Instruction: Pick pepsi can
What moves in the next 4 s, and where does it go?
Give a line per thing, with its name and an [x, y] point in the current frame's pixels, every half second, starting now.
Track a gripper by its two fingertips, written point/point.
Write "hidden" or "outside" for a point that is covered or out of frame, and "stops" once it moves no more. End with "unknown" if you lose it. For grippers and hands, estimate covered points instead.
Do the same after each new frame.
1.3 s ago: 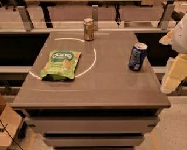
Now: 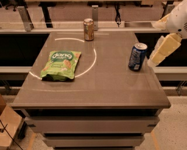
blue pepsi can: [138, 57] [138, 57] [138, 57] [138, 57] [137, 57] [136, 57] [136, 58] [136, 51] [138, 34]
robot gripper: [150, 64]/[153, 25] [148, 64]/[153, 25] [146, 63]/[154, 28] [140, 63]/[152, 32] [136, 64]/[149, 37] [133, 61]/[142, 41] [129, 59]/[136, 45] [129, 51]/[135, 37] [130, 35]/[135, 20]

